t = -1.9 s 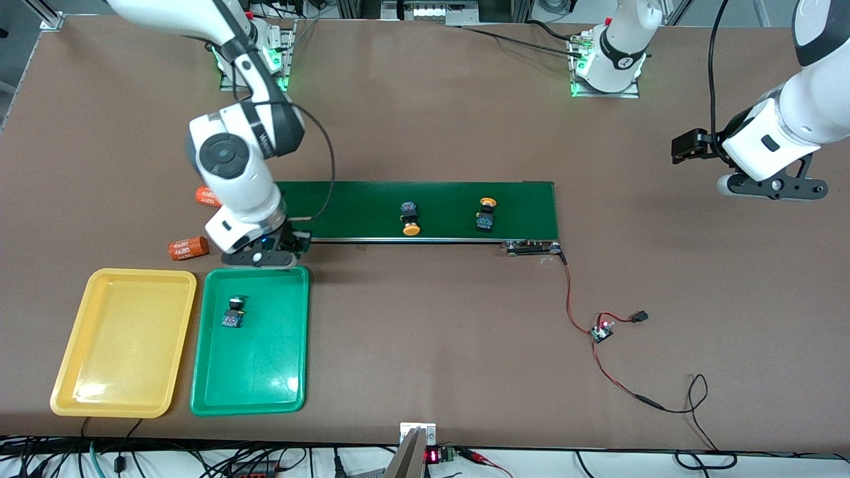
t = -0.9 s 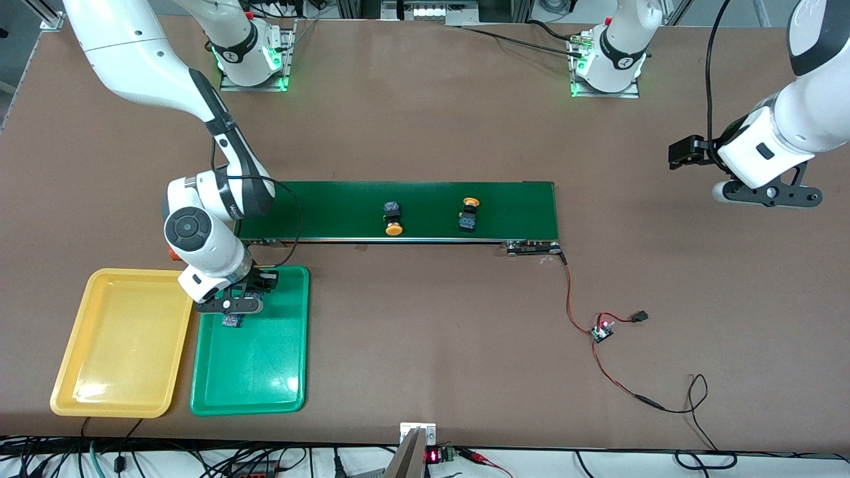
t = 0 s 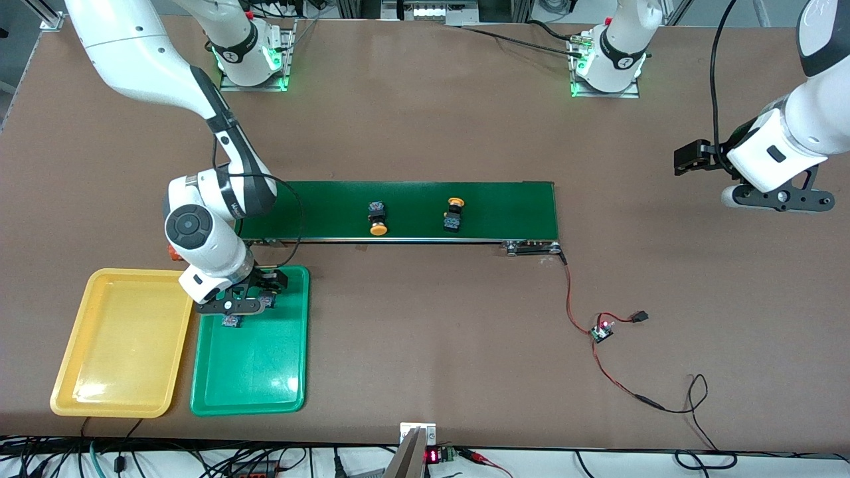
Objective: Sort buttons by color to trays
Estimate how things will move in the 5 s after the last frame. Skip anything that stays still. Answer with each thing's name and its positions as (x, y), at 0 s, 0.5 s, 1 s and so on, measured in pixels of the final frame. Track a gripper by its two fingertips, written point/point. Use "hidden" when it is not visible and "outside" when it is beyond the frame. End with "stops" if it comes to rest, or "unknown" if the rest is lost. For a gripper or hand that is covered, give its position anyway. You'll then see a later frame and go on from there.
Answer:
yellow-capped push button: (377, 219) (369, 219) (362, 219) (354, 219) (345, 219) (337, 221) (263, 252) (216, 270) (172, 286) (132, 302) (135, 305)
yellow-capped push button: (453, 215) (445, 215) (437, 215) (429, 215) (421, 215) (414, 215) (406, 215) (398, 215) (390, 215) (382, 215) (374, 215)
robot's right gripper: (239, 291)/(277, 291) (252, 265)/(291, 264) (300, 213)/(338, 213) (321, 197)/(357, 196) (328, 209)/(360, 209) (332, 215)/(347, 216) (260, 244)/(277, 244) (161, 268)/(179, 266) (122, 289)/(139, 285) (123, 298)/(140, 293) (105, 298)/(144, 288)

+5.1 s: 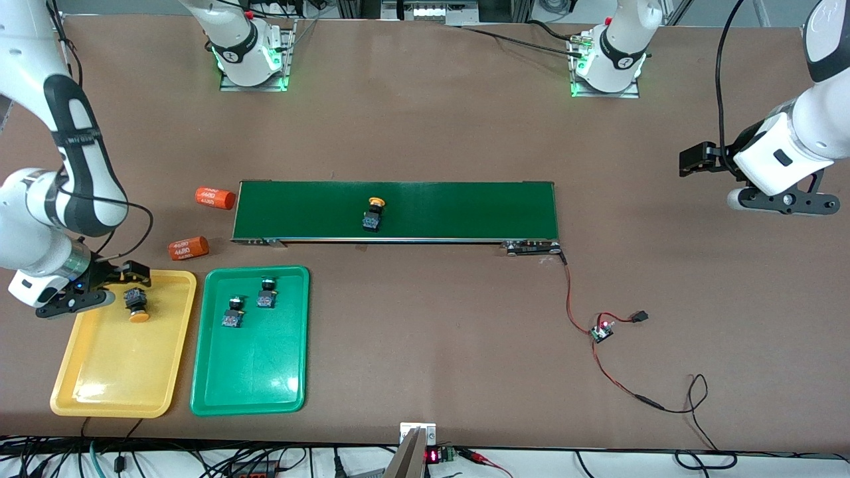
yellow-capped push button: (373, 215) (365, 215) (357, 215) (349, 215) (341, 215) (333, 213) (317, 216) (230, 244) (153, 276) (151, 295) (161, 300)
robot's right gripper: (110, 292)/(148, 282) (173, 244)/(212, 242) (261, 219)/(299, 221) (301, 210)/(337, 213) (309, 210)/(344, 215) (312, 213)/(343, 217) (315, 221)/(330, 223) (221, 255)/(239, 254) (141, 281)/(158, 278) (143, 299)/(160, 295) (118, 297)/(157, 288)

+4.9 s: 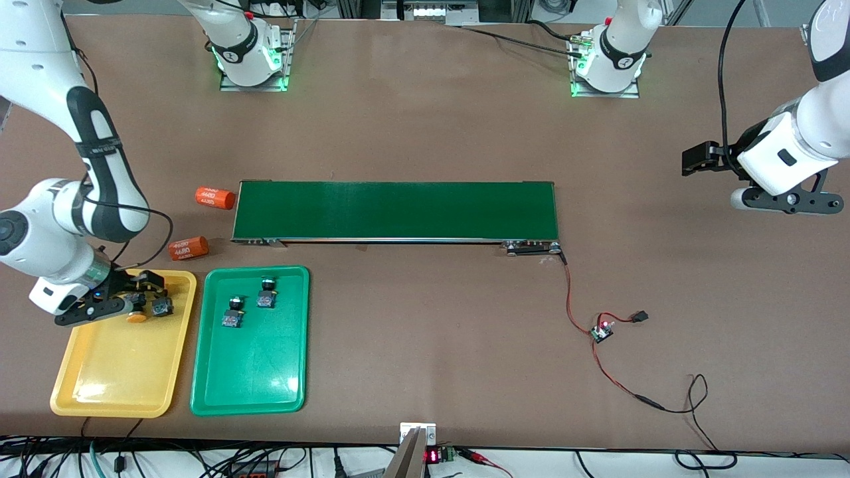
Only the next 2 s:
robot's right gripper: (124, 303)/(160, 294) (91, 240)/(138, 234) (76, 175)/(129, 170) (88, 166)/(140, 163) (98, 160)/(149, 158)

